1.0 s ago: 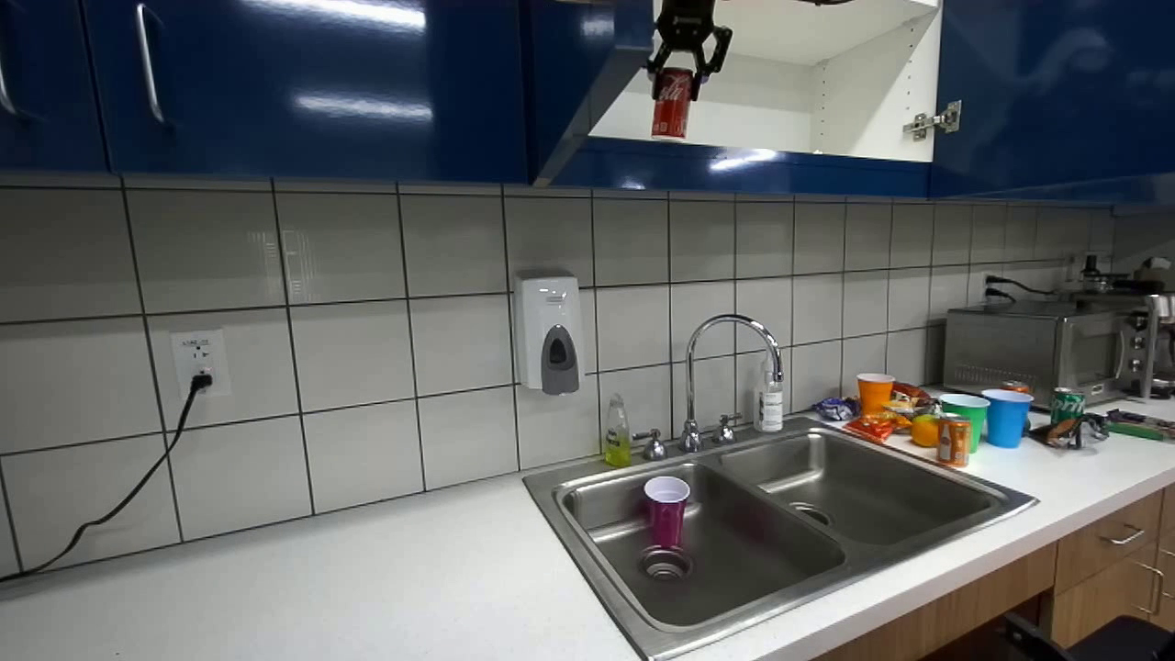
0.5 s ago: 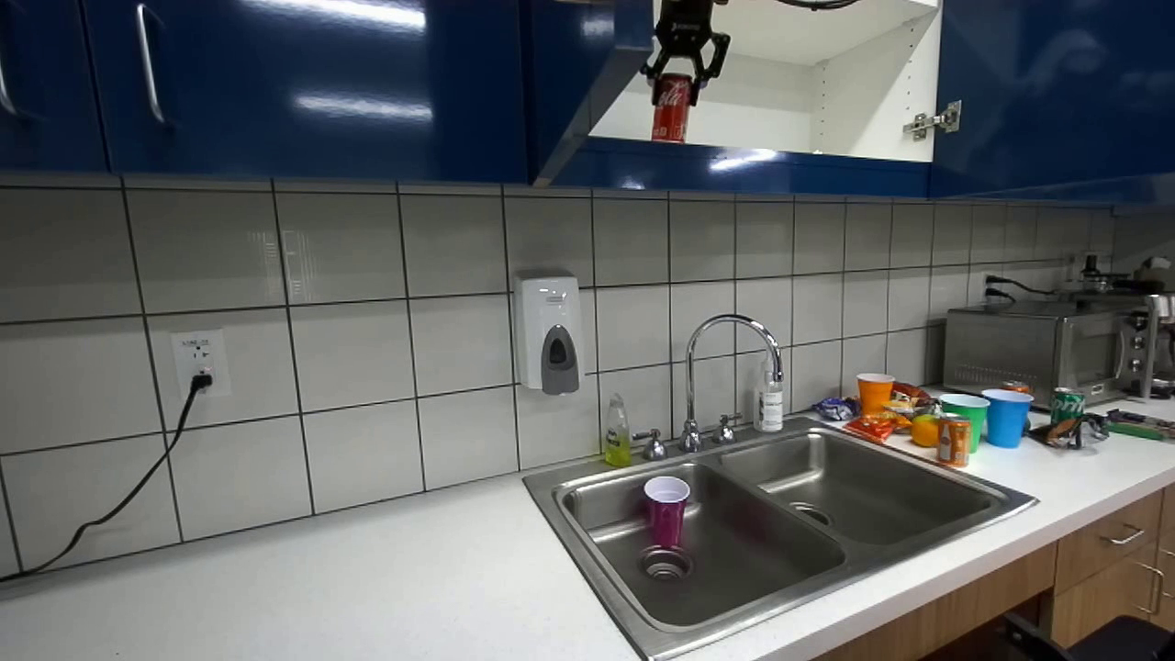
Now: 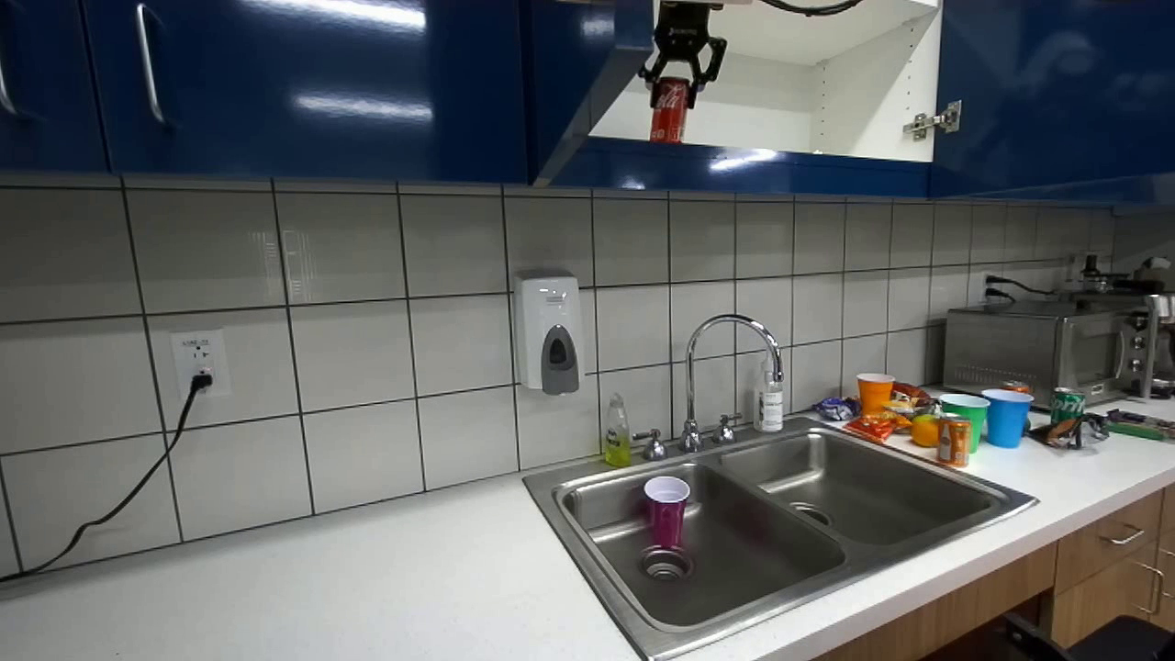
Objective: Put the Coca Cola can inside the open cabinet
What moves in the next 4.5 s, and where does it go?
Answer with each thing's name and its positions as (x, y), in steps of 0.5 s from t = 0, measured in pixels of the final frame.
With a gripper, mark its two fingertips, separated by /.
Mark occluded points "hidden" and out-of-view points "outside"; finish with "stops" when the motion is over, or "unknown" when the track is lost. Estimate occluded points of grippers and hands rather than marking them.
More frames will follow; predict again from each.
gripper: (690, 108)/(656, 107) (691, 110)/(657, 109) (700, 119)/(651, 118) (698, 122)/(648, 122) (695, 114)/(645, 114) (708, 118)/(656, 120) (729, 126)/(674, 128) (756, 141)/(697, 143) (778, 175)/(716, 178) (808, 208)/(745, 212)

